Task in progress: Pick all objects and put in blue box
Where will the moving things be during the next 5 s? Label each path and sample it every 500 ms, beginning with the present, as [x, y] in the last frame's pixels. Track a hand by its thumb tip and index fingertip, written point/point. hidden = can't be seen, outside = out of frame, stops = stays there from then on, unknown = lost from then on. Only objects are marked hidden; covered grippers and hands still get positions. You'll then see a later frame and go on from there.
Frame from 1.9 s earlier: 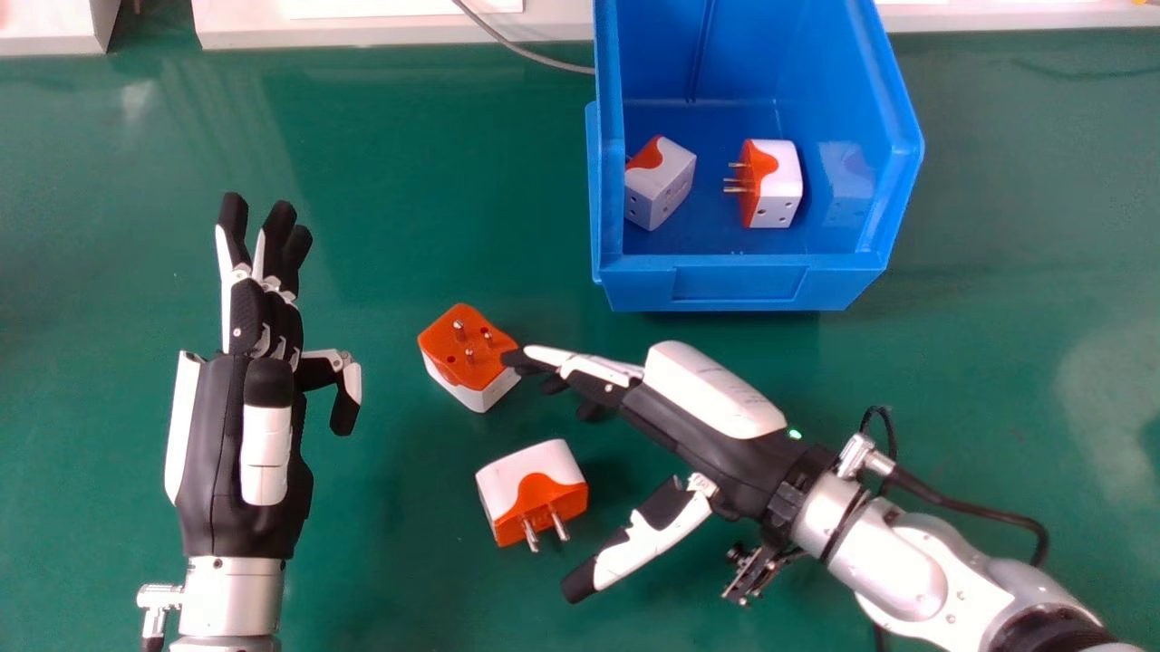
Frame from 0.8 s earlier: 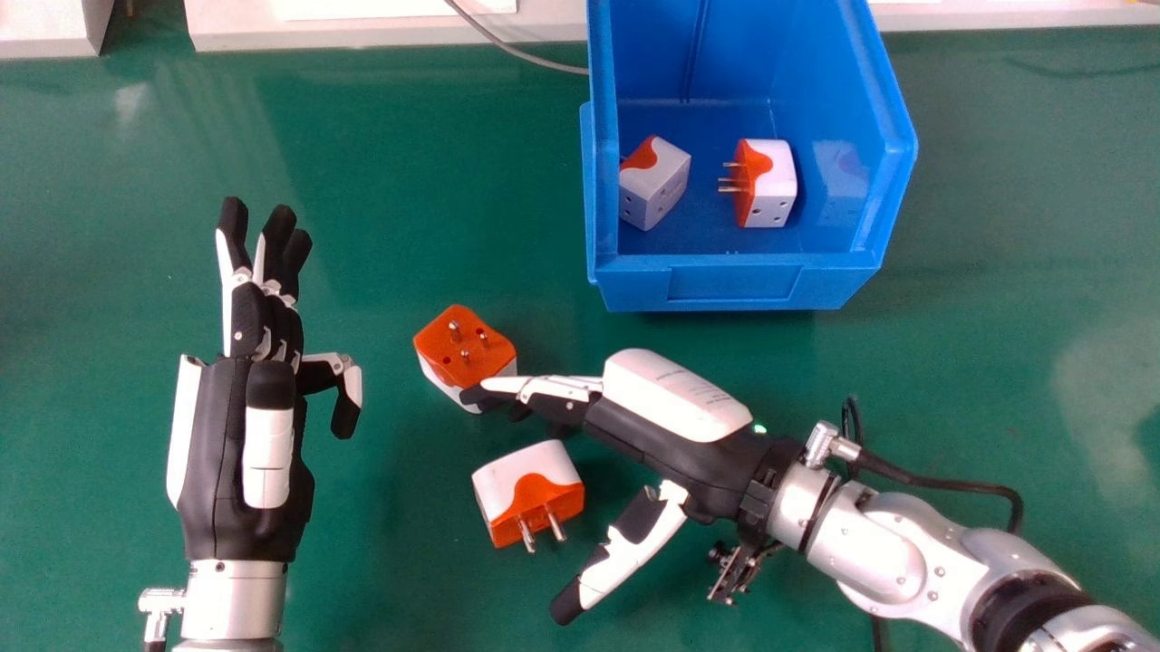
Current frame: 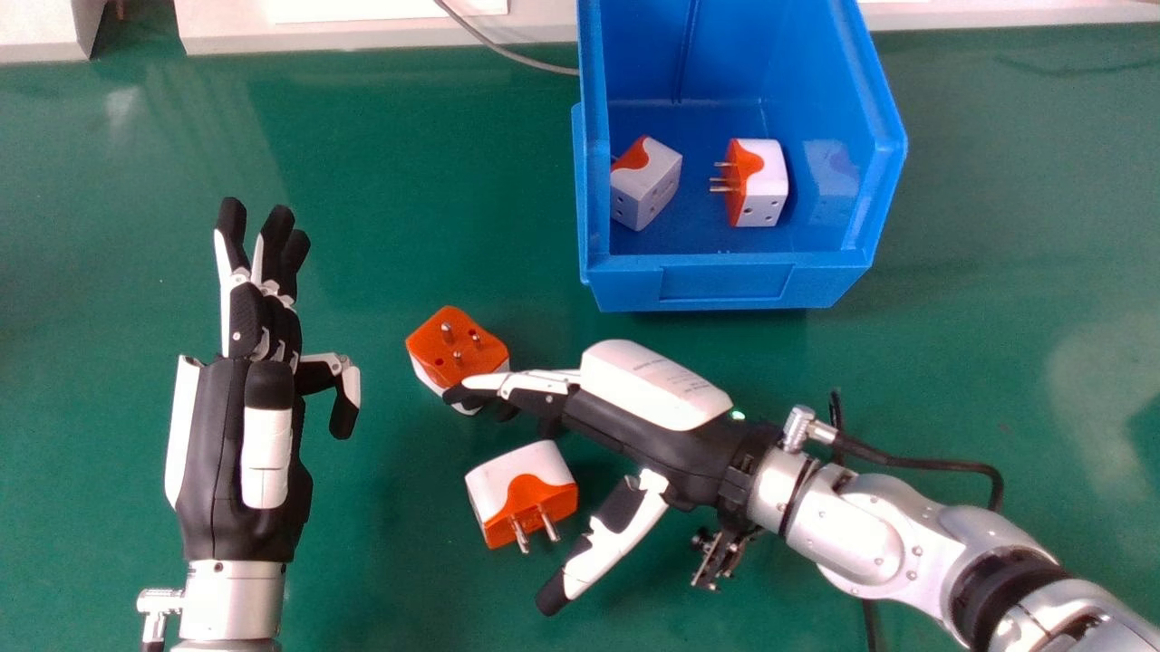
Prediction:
white and orange plug adapter: [524, 494] [524, 494] [524, 494] [537, 488] [551, 480] [565, 473] [584, 390] [645, 220] [690, 71] [708, 44] [718, 54]
right robot hand: [546, 605]/[446, 397] [541, 592]/[437, 402] [537, 579]/[428, 407] [544, 571]/[453, 418] [552, 564]/[480, 430] [560, 557]/[508, 441] [564, 474]/[530, 349] [603, 307]/[598, 163] [636, 154]/[641, 28] [655, 120]/[662, 5] [671, 124]/[680, 13]

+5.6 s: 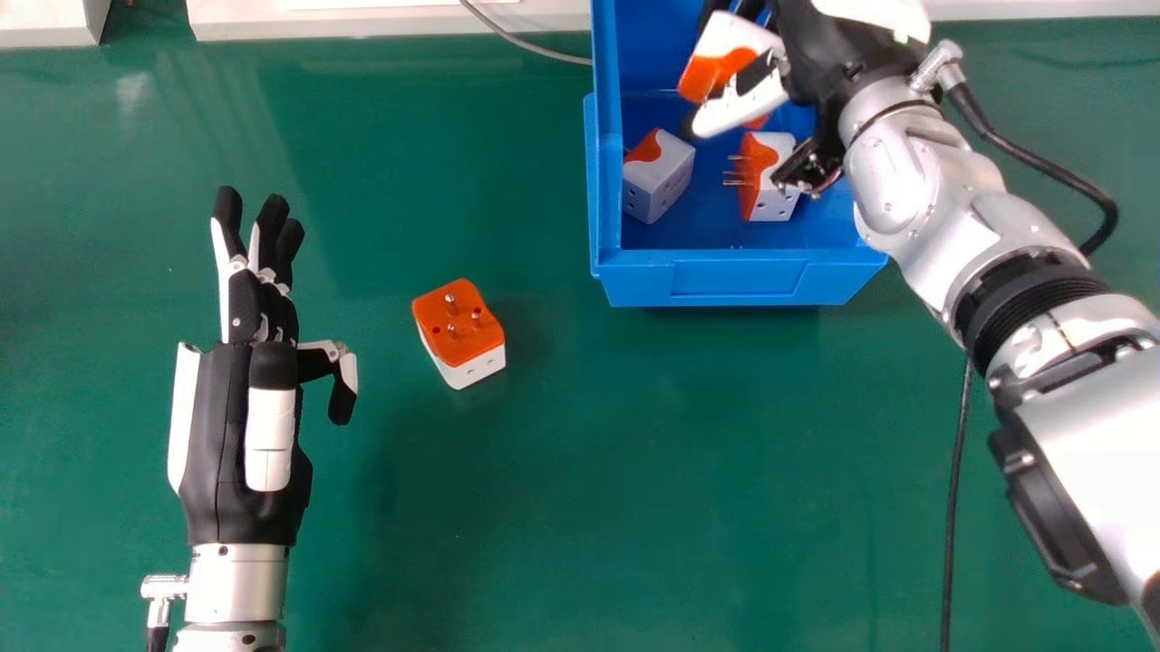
white and orange plug adapter: [732, 67] [700, 174] [687, 221] stops
left robot hand: [339, 417]/[228, 192] [340, 417]/[231, 191] [344, 417]/[237, 189] [345, 419]/[238, 192] [333, 419]/[218, 195] [325, 418]/[203, 196] stops
right robot hand: [691, 129]/[703, 22] [694, 191]/[697, 54] [656, 167]/[675, 27] [616, 285]/[622, 54] [547, 442]/[525, 132] [476, 495]/[435, 169] [457, 481]/[412, 172] [456, 472]/[417, 189] [464, 473]/[430, 209] [469, 471]/[443, 223] [474, 469]/[460, 236]

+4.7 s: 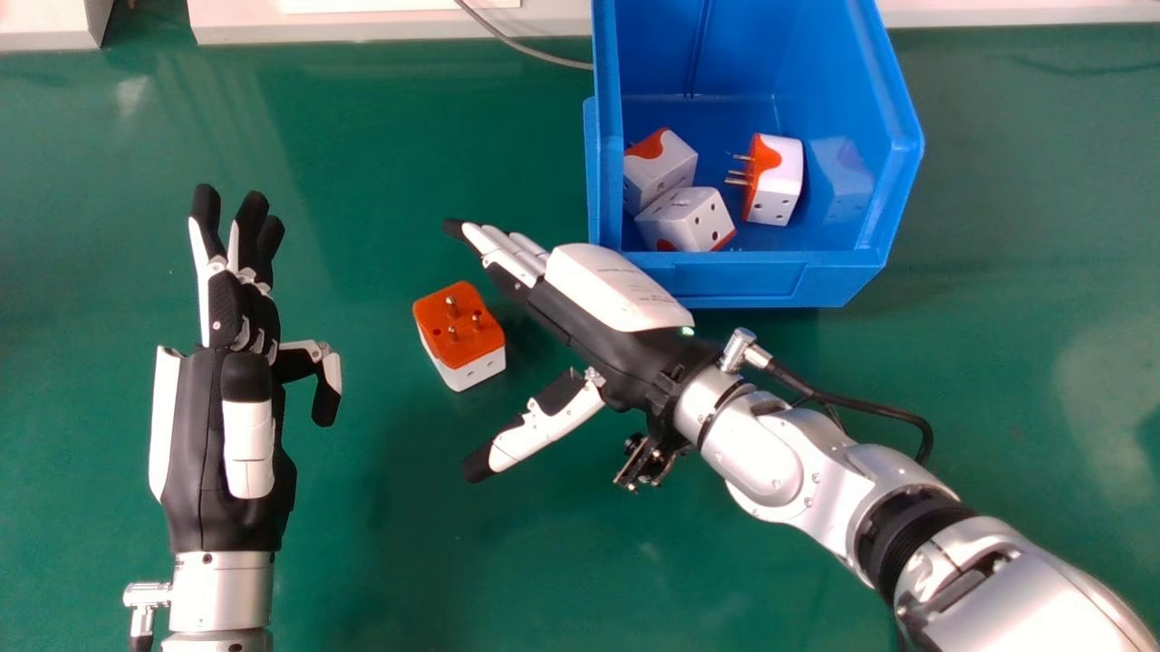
white and orange plug adapter: [460, 337] [460, 337] [460, 337] [460, 337] [460, 337] [460, 337] [460, 337] [460, 337] [460, 337] [460, 344] [461, 361]
right robot hand: [469, 469]/[448, 226] [477, 469]/[468, 243] [473, 449]/[478, 219] [471, 445]/[480, 210] [461, 429]/[479, 197] [454, 437]/[461, 208] [453, 442]/[447, 231] [441, 449]/[424, 238] [432, 445]/[407, 253] [423, 436]/[398, 279] [415, 421]/[400, 308]

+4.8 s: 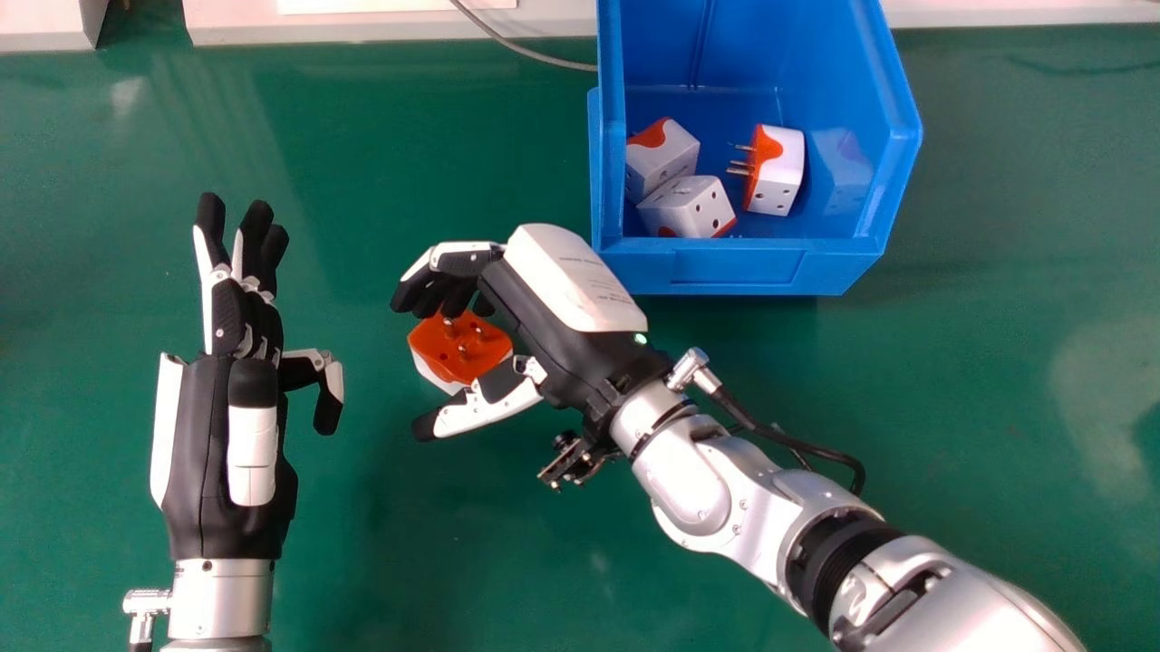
white and orange plug adapter: [459, 355] [464, 369] [464, 368] [465, 367] [466, 366] [466, 366] [466, 366] [466, 366] [475, 388] [480, 398] [466, 350]
right robot hand: [417, 429]/[397, 302] [411, 409]/[404, 317] [411, 406]/[401, 302] [414, 425]/[397, 268] [417, 449]/[393, 230] [428, 458]/[399, 246] [439, 467]/[404, 261] [449, 476]/[410, 277] [464, 449]/[435, 335] [459, 447]/[437, 351] [451, 380]/[448, 284]

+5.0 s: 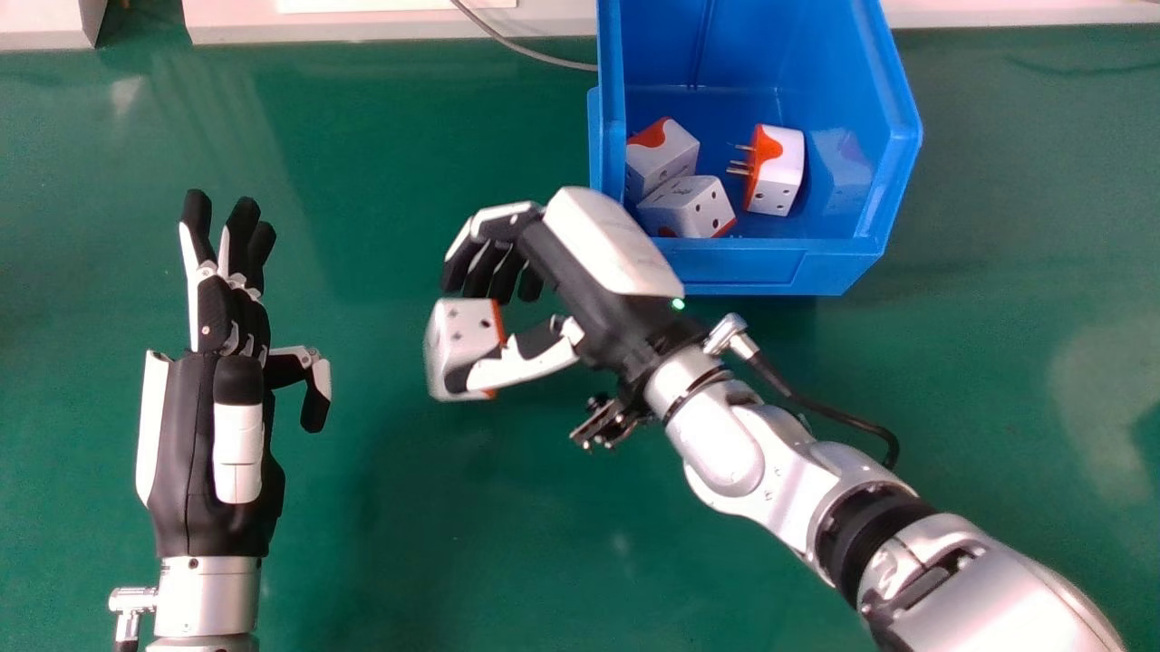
white and orange plug adapter: [466, 350] [487, 277] [515, 212] [435, 258] [342, 326] [332, 333] stops
left robot hand: [312, 426]/[198, 196] [315, 427]/[202, 199] [319, 425]/[210, 194] [315, 418]/[207, 188] [310, 411]/[200, 179] [310, 412]/[199, 180] [319, 413]/[211, 180] [322, 411]/[214, 179] [311, 408]/[195, 179] [287, 410]/[162, 185] [268, 414]/[138, 192]
right robot hand: [451, 380]/[448, 284] [471, 309]/[482, 204] [499, 240]/[517, 130] [558, 99]/[577, 41] [673, 97]/[689, 0] [629, 192]/[639, 26] [540, 222]/[523, 7] [492, 243]/[459, 11] [453, 306]/[404, 82] [381, 377]/[317, 144] [322, 428]/[245, 191]

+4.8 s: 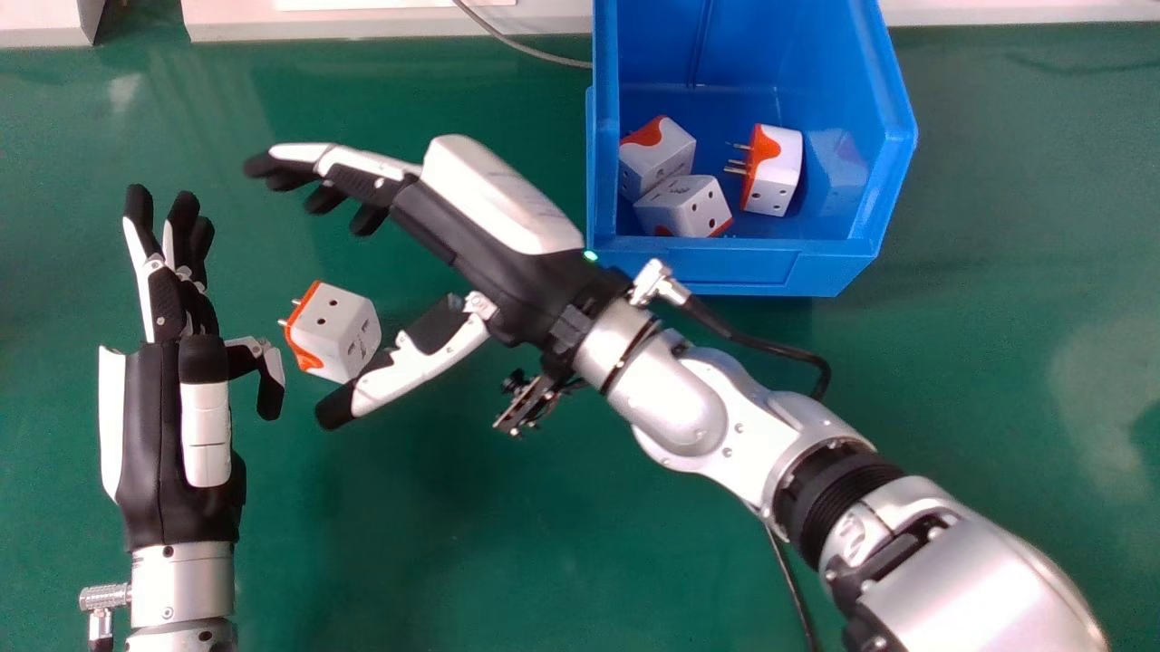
white and orange plug adapter: [332, 333] [332, 333] [332, 333] [332, 333] [332, 333] [332, 333] [332, 333] [335, 344] [366, 375] [380, 389] [382, 391]
right robot hand: [323, 415]/[248, 167] [321, 447]/[241, 228] [331, 452]/[246, 232] [341, 456]/[252, 235] [352, 460]/[257, 239] [373, 489]/[252, 283] [410, 473]/[270, 312] [424, 464]/[275, 326] [431, 451]/[308, 354] [419, 439]/[318, 364] [396, 429]/[313, 360]

